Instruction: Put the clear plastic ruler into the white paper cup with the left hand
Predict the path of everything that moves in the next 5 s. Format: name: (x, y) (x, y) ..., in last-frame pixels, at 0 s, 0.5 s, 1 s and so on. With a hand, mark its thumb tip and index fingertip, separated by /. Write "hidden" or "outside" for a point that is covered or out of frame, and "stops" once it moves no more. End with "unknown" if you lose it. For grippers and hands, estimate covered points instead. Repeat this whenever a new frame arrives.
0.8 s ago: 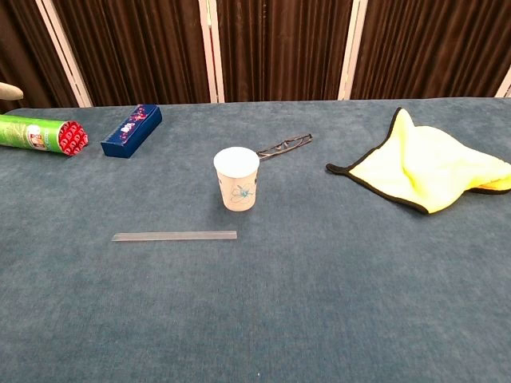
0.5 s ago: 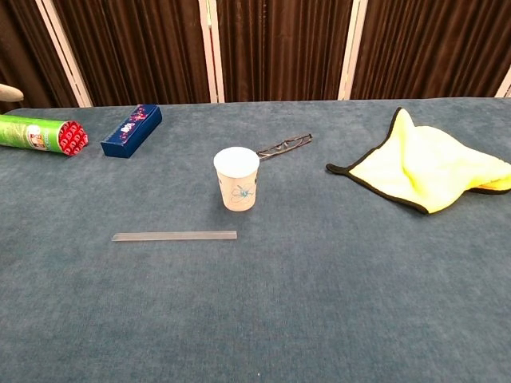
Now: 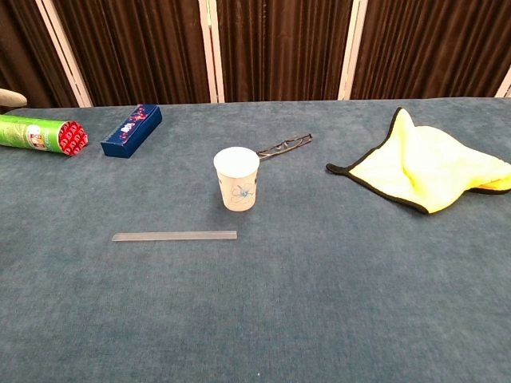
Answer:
clear plastic ruler: (175, 236) (175, 236) (175, 236) (175, 236) (175, 236) (175, 234) (172, 229) (162, 194) (216, 127) (238, 94) (243, 100)
left robot hand: (0, 161)/(26, 102) (18, 223)/(56, 164) (117, 216)/(130, 188) (161, 225)/(167, 208) (182, 237)/(186, 222) (190, 241)/(192, 230) (188, 238)/(190, 229) (184, 199)/(184, 192) (226, 125)/(226, 117) (244, 90)/(243, 82) (248, 95)/(246, 87)

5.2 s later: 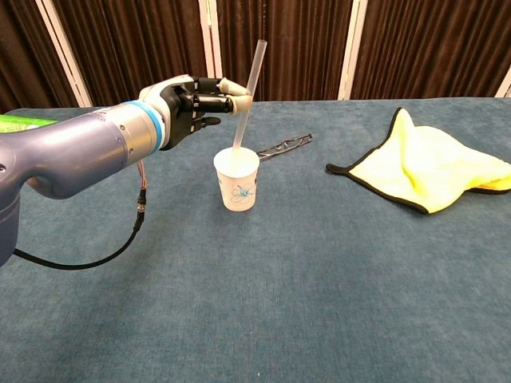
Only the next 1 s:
clear plastic ruler: (246, 105) (255, 152) (251, 150)
left robot hand: (251, 101)/(248, 93) (234, 126)/(237, 115) (212, 127)/(218, 109)

